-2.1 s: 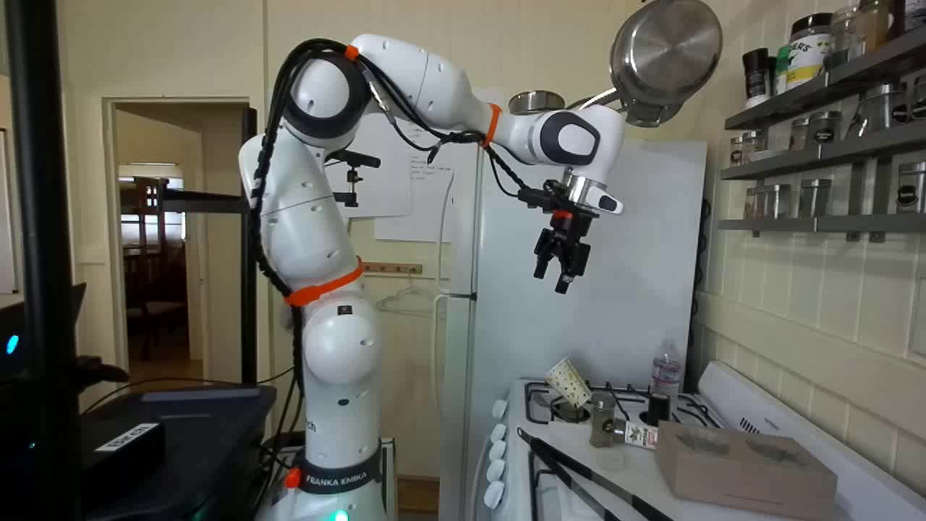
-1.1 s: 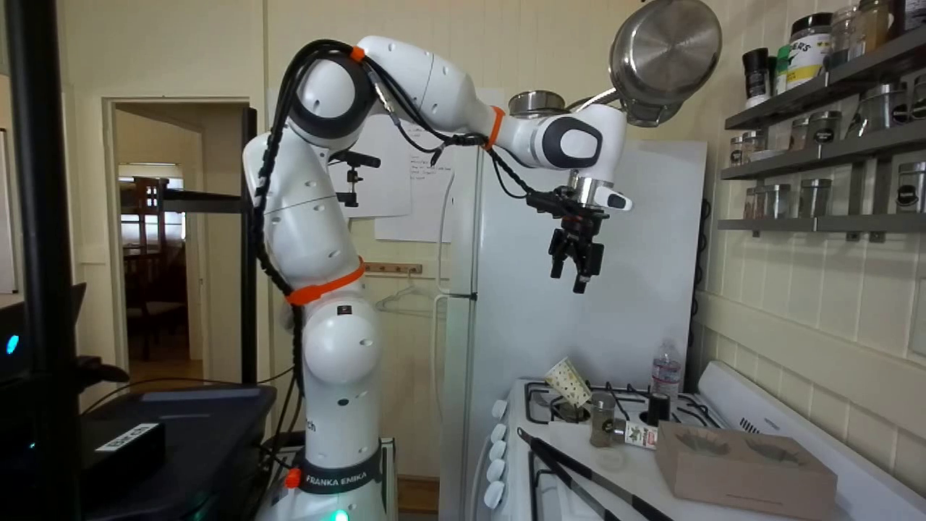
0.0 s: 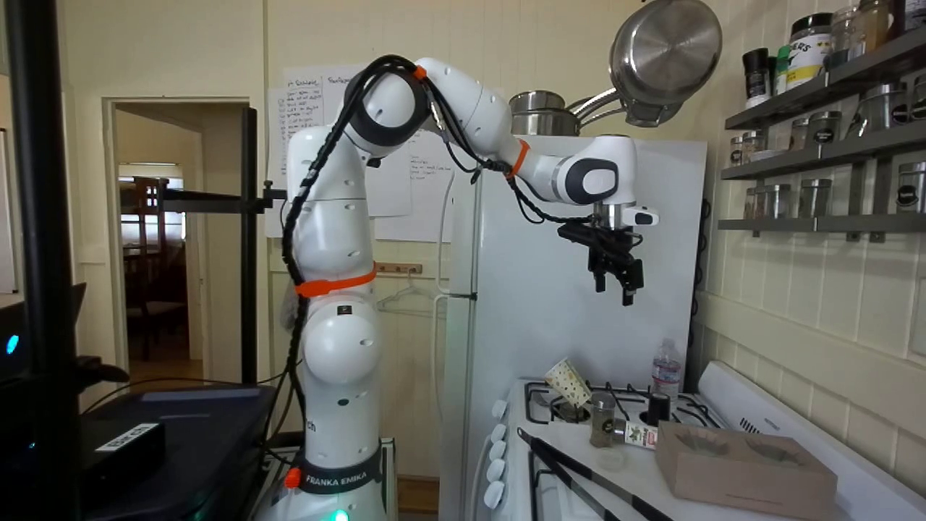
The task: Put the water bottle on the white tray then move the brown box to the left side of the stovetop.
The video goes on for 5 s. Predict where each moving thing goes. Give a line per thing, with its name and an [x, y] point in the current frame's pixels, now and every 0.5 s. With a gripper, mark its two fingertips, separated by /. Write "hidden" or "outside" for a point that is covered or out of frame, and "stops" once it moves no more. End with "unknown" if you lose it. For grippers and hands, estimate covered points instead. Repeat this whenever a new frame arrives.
gripper: [628, 306]/[602, 294] [637, 303]/[611, 291] [655, 311]/[628, 299] [666, 303]/[639, 291] [670, 319]/[644, 308] [669, 326]/[642, 316] [673, 345]/[647, 334] [680, 347]/[659, 337] [680, 344]/[674, 341] [686, 344]/[678, 341] [687, 347]/[666, 338]

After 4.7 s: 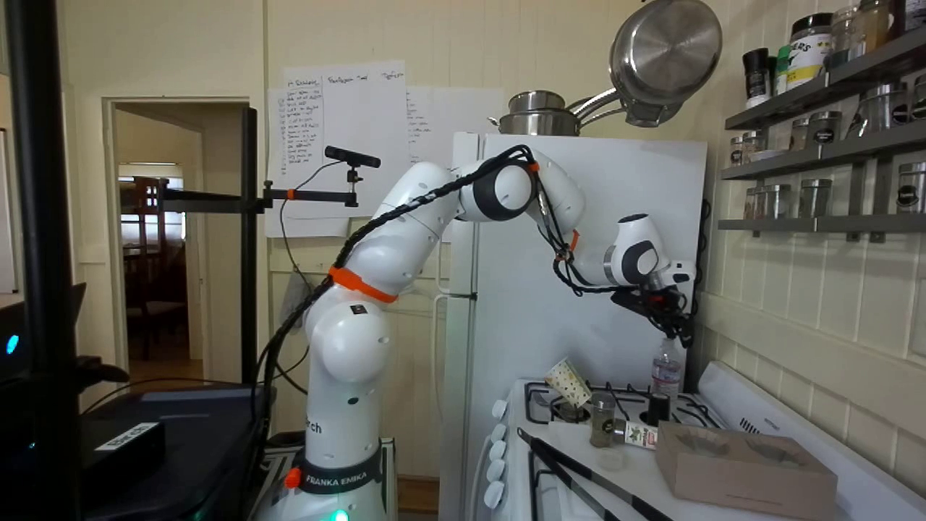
clear plastic water bottle: [666, 375] [666, 375] [666, 375] [667, 375] [668, 375] [670, 373] [667, 374] [666, 375] [666, 375] [668, 373] [675, 344]
gripper: [687, 346]/[673, 340] [685, 344]/[660, 334] [678, 342]/[656, 333] [674, 348]/[656, 340] [668, 348]/[664, 346] [668, 344]/[666, 343] [674, 340]/[658, 333] [677, 344]/[653, 334] [676, 349]/[659, 341] [674, 347]/[666, 343] [678, 331]/[669, 328]

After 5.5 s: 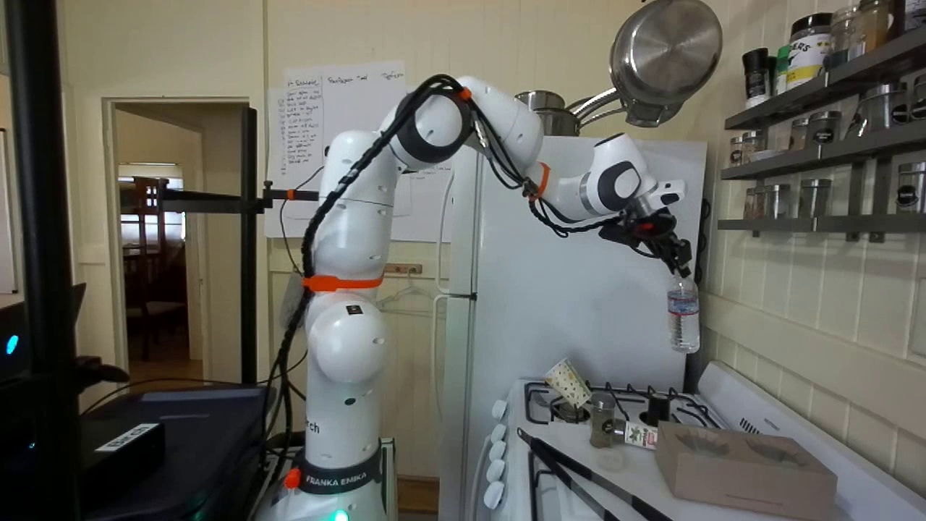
clear plastic water bottle: [683, 313] [666, 328] [649, 344] [635, 362] [624, 380] [627, 397] [641, 413] [654, 428] stops
gripper: [687, 276]/[678, 274] [670, 272]/[665, 268] [652, 295]/[654, 289] [620, 307]/[625, 303] [622, 321]/[627, 318] [629, 349]/[634, 346] [648, 366]/[652, 364] [662, 375]/[666, 372] [668, 351]/[678, 343] [673, 289]/[676, 276] [673, 296]/[675, 282]

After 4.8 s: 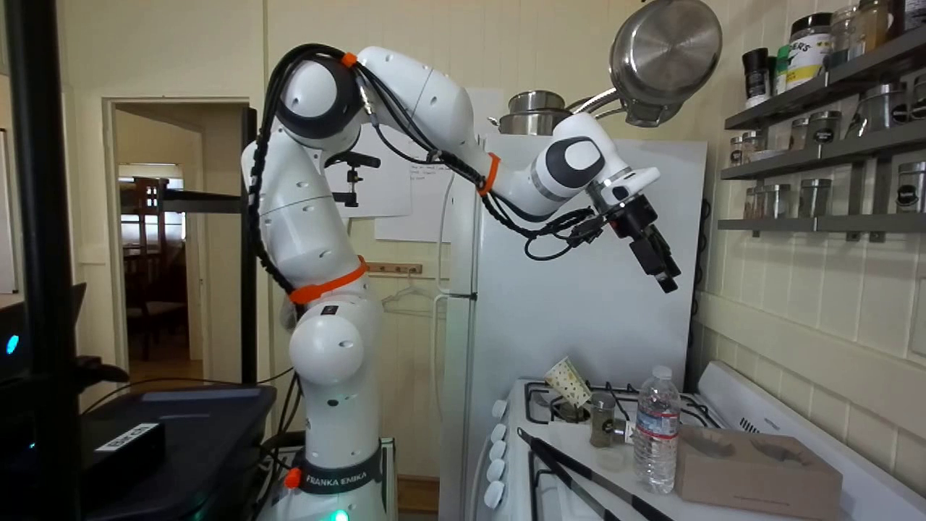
brown cardboard box: [752, 470] [752, 470] [752, 470] [752, 470] [752, 470] [754, 470] [761, 468] [760, 449] [744, 395] [729, 341] [715, 308]
gripper: [673, 290]/[676, 277] [684, 340]/[679, 320] [736, 389]/[714, 366] [748, 400]/[724, 377] [755, 425]/[732, 399] [784, 445]/[759, 417] [778, 458]/[763, 441] [806, 442]/[803, 439] [843, 376]/[841, 375] [768, 307]/[765, 307] [703, 280]/[700, 279]

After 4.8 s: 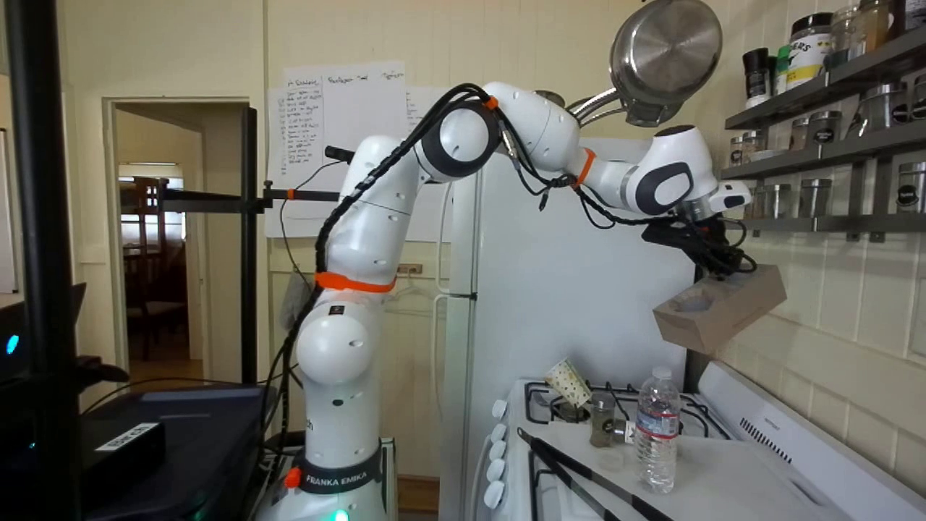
brown cardboard box: [719, 308] [708, 308] [696, 307] [690, 309] [665, 317] [645, 346] [647, 368] [655, 385] [661, 397] stops
gripper: [721, 284]/[719, 284] [703, 279]/[700, 278] [684, 282]/[682, 282] [668, 285]/[665, 285] [639, 298]/[636, 298] [606, 330]/[604, 330] [616, 351]/[614, 351] [619, 360]/[617, 360] [628, 377]/[623, 376] [654, 360]/[630, 358] [661, 312]/[627, 314]

